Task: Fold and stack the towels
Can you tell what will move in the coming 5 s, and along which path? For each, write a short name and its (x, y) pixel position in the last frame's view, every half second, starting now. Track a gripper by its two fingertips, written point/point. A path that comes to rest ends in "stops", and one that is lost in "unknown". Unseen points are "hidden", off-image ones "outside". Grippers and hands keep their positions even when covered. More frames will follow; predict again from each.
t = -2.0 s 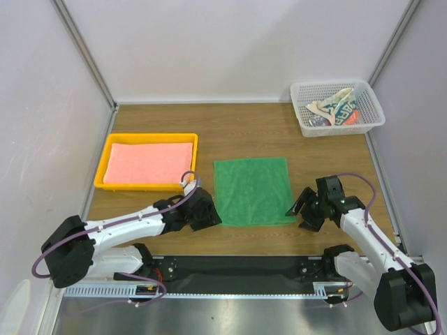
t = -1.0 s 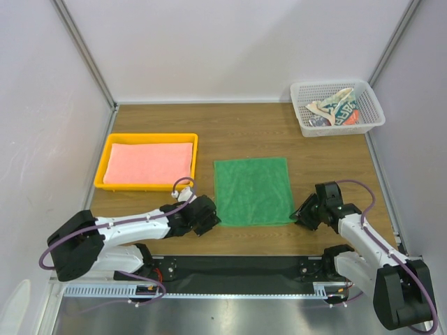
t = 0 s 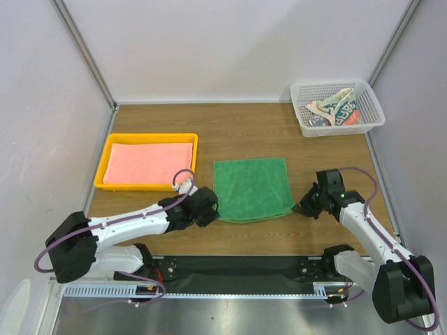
green towel: (252, 190) (251, 179) (250, 175) (250, 174) stops
robot's left gripper: (218, 215)/(218, 215) (213, 185)/(213, 185) (213, 169)/(213, 169) (214, 170)/(214, 170) (209, 159)/(222, 148) (224, 151)/(239, 148) (221, 165)/(234, 163) (217, 155)/(232, 154) (207, 160)/(218, 160) (207, 162)/(213, 162) (212, 163)/(212, 163)
robot's right gripper: (293, 208)/(293, 208) (293, 181)/(293, 181) (288, 161)/(288, 161) (285, 159)/(285, 159) (279, 147)/(289, 154) (275, 149)/(282, 152) (282, 166)/(286, 168) (284, 161)/(287, 162) (280, 162)/(283, 164) (281, 156)/(284, 158) (282, 158)/(285, 159)

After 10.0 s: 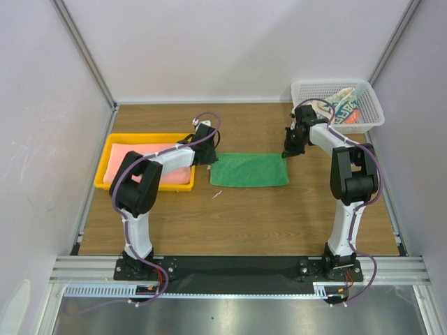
robot's left gripper: (212, 160)/(212, 160) (213, 151)/(213, 151) (212, 153)/(214, 153) (211, 155)/(214, 155) (210, 159)/(216, 158) (211, 162)/(215, 162) (214, 160)/(214, 160) (214, 153)/(214, 153) (216, 150)/(216, 150) (215, 151)/(221, 151) (211, 155)/(226, 154)
robot's right gripper: (284, 156)/(284, 156) (282, 153)/(283, 153) (279, 155)/(284, 156) (278, 156)/(282, 156) (280, 157)/(280, 157) (283, 154)/(283, 154) (283, 154)/(283, 154) (284, 153)/(284, 153) (288, 154)/(288, 154) (283, 155)/(291, 157) (279, 158)/(294, 163)

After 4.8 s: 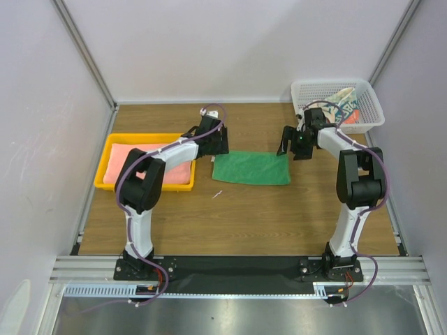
green towel: (251, 168) (251, 168) (251, 168) (251, 163) (243, 135) (216, 125) (173, 129) (148, 134) (150, 136) (152, 147) (154, 151)
robot's left gripper: (212, 151)/(227, 150) (211, 165)/(226, 164) (221, 163)/(221, 163) (219, 159)/(219, 159) (211, 126)/(211, 126) (187, 116)/(187, 116) (135, 122)/(135, 122) (110, 128)/(110, 128) (116, 135)/(116, 135) (119, 147)/(119, 147) (120, 149)/(120, 149)
robot's right gripper: (278, 154)/(294, 158) (280, 167)/(293, 171) (282, 169)/(285, 169) (283, 158)/(283, 158) (281, 125)/(281, 125) (263, 118)/(263, 118) (209, 122)/(209, 122) (182, 125)/(182, 125) (183, 129)/(183, 129) (189, 149)/(189, 149) (188, 145)/(188, 145)

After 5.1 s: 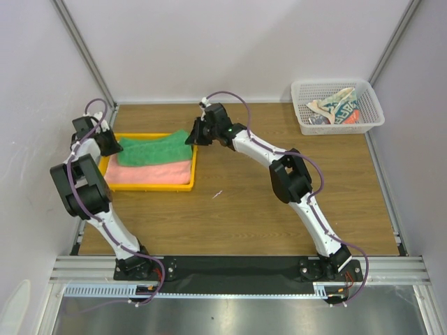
robot's left gripper: (122, 149)/(122, 149) (112, 136)/(123, 132) (168, 132)/(182, 128) (188, 149)/(200, 144) (179, 138)/(199, 131) (129, 137)/(147, 125) (133, 148)/(149, 135) (135, 152)/(151, 139) stops
robot's right gripper: (188, 143)/(189, 143) (188, 139)/(201, 140) (241, 108)/(257, 114) (284, 117)/(299, 126) (285, 117)/(302, 126) (283, 114)/(300, 122) stops

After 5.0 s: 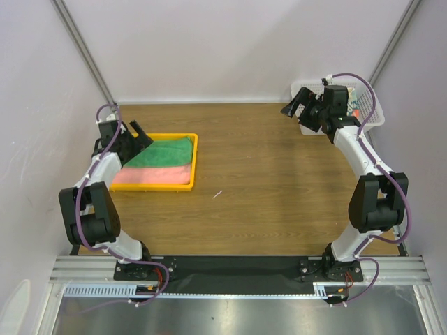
robot's left gripper: (135, 154)/(152, 141) (137, 157)/(153, 144) (138, 158)/(154, 145) (139, 160)/(154, 147) (139, 161)/(155, 148) (128, 139)/(146, 128) (136, 117)/(159, 111) (150, 115)/(173, 111) (153, 121)/(176, 115) (157, 128)/(179, 121) (155, 107)/(179, 102)
robot's right gripper: (283, 111)/(299, 121) (283, 111)/(299, 121) (283, 110)/(300, 120) (283, 110)/(300, 120) (283, 107)/(300, 117) (294, 94)/(312, 104) (350, 87)/(368, 102) (343, 91)/(362, 101) (336, 107)/(355, 114) (345, 110)/(349, 111) (356, 75)/(356, 75)

